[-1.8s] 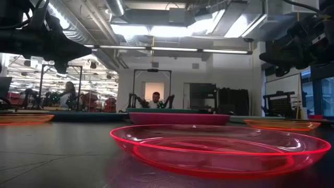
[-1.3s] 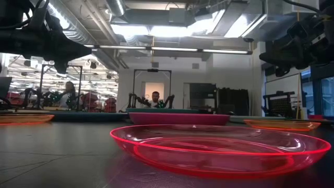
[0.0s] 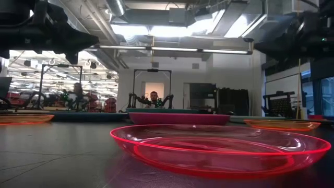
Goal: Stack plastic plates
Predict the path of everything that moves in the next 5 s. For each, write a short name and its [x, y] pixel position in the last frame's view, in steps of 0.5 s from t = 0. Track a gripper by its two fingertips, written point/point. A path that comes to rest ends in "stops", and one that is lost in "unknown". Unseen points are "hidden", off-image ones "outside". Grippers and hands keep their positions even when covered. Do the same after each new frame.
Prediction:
dark blue plate: [86, 116] [86, 116] [86, 116] [86, 116] [86, 116] [86, 116] [83, 116] [72, 112] [76, 113] [90, 118] [90, 118]
teal green plate: [162, 112] [162, 112] [162, 112] [162, 112] [162, 112] [162, 112] [159, 107] [132, 89] [80, 103] [93, 109] [95, 109]
left gripper: [99, 39]/[98, 42] [105, 39]/[104, 42] [111, 48]/[111, 55] [129, 79]/[125, 81] [121, 102]/[118, 104] [147, 105]/[144, 106] [147, 102]/[143, 108] [138, 87]/[135, 93] [91, 102]/[88, 107] [114, 100]/[110, 104] [146, 70]/[141, 76]
right gripper: [254, 45]/[255, 48] [239, 52]/[240, 55] [213, 66]/[214, 73] [207, 79]/[208, 86] [208, 84]/[210, 89] [208, 84]/[210, 89] [208, 84]/[210, 89] [209, 85]/[211, 90] [210, 86]/[211, 90] [210, 85]/[211, 89] [211, 88]/[213, 92]

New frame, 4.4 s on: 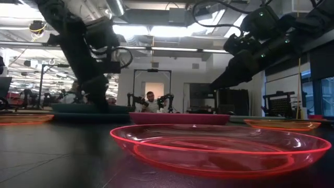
opaque magenta plate: [179, 119] [179, 119] [179, 119] [178, 119] [178, 119] [178, 119] [183, 119] [157, 94] [112, 76] [91, 96] hidden
left gripper: [106, 109]/[102, 112] [146, 63]/[141, 70] [144, 96]/[140, 102] [120, 79]/[116, 86] [105, 98]/[102, 103] [129, 104]/[122, 110] [144, 109]/[137, 119] [136, 87]/[132, 94] [113, 70]/[110, 73] [97, 93]/[94, 96] [106, 90]/[103, 93]
right gripper: [209, 85]/[211, 89] [211, 86]/[212, 90] [211, 94]/[214, 100] [198, 112]/[204, 115] [198, 112]/[204, 115] [198, 112]/[203, 115] [197, 111]/[202, 115] [211, 93]/[215, 98] [218, 82]/[221, 88] [218, 83]/[220, 88] [218, 86]/[221, 91]

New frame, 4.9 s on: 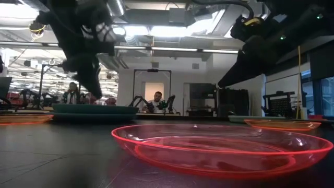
pale green plate: [256, 120] [256, 120] [256, 120] [225, 105] [194, 91] [159, 89] [123, 90] hidden hidden hidden hidden
left gripper: [101, 96]/[98, 99] [127, 67]/[124, 72] [122, 69]/[119, 73] [113, 66]/[110, 69] [104, 62]/[101, 65] [102, 48]/[100, 51] [103, 31]/[100, 34] [100, 31]/[98, 34] [103, 52]/[100, 56] [138, 64]/[133, 73] [163, 85]/[156, 96]
right gripper: [217, 84]/[220, 88] [220, 97]/[225, 103] [238, 115]/[241, 123] [213, 98]/[215, 104] [187, 82]/[189, 85] [151, 80]/[153, 83] [113, 82]/[115, 85] [93, 88]/[96, 91] [160, 66]/[162, 69] [226, 47]/[229, 51] outside

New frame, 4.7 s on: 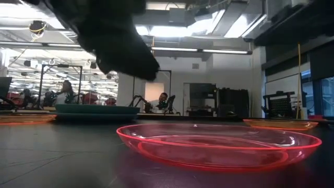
translucent pink plate: [219, 146] [219, 146] [219, 146] [194, 123] [169, 101] [143, 84] [114, 89] [102, 96] hidden hidden hidden
left gripper: [159, 67]/[153, 80] [166, 98]/[157, 107] [173, 128]/[162, 135] [163, 105]/[155, 110] [152, 82]/[147, 85] [138, 65]/[135, 67] [106, 73]/[104, 75] [95, 82]/[93, 84] [96, 82]/[93, 84] [125, 57]/[122, 62] [147, 48]/[145, 54]
right gripper: [253, 41]/[256, 45] outside outside outside outside outside [271, 88]/[278, 96] [268, 92]/[274, 102] [264, 97]/[269, 106] [267, 103]/[272, 112] [277, 104]/[283, 114]

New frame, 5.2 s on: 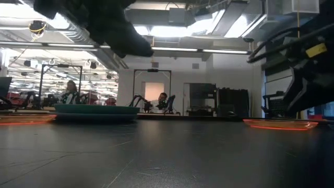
translucent orange plate: [281, 124] [280, 124] [278, 124] [267, 124] [249, 121] [243, 124] [241, 127] [221, 125] [188, 107] [142, 78] [102, 96]
left gripper: [153, 51]/[150, 56] [154, 66]/[151, 70] [155, 80]/[152, 84] [155, 83]/[152, 87] [160, 82]/[157, 86] [192, 93]/[188, 100] [219, 114]/[215, 124] [212, 120]/[208, 128] [188, 101]/[185, 105] [144, 66]/[141, 69] [106, 89]/[104, 92]
right gripper: [282, 102]/[288, 113] [284, 110]/[289, 119] [285, 118]/[289, 124] [276, 119]/[280, 124] [264, 110]/[270, 116] [253, 97]/[268, 100] [248, 85]/[271, 84] [248, 76]/[270, 77] [250, 64]/[264, 68] [256, 52]/[259, 57] [254, 55]/[257, 60]

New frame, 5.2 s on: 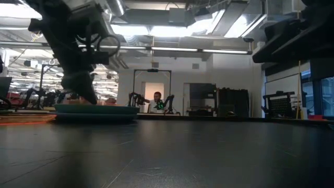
translucent orange plate: [21, 119] [21, 119] [21, 119] [24, 110] [25, 114] [25, 120] [24, 120] [25, 115] [35, 103] [82, 75] [98, 90]
left gripper: [97, 101]/[94, 104] [94, 77]/[90, 81] [46, 108]/[42, 110] [33, 119]/[29, 121] [33, 118]/[29, 119] [37, 117]/[32, 119] [37, 122]/[32, 124] [32, 115]/[27, 117] [37, 99]/[32, 102] [85, 66]/[82, 69] [102, 83]/[99, 85]
right gripper: [253, 58]/[256, 63] [253, 59]/[256, 64] [253, 63]/[256, 68] [253, 65]/[257, 70] stops

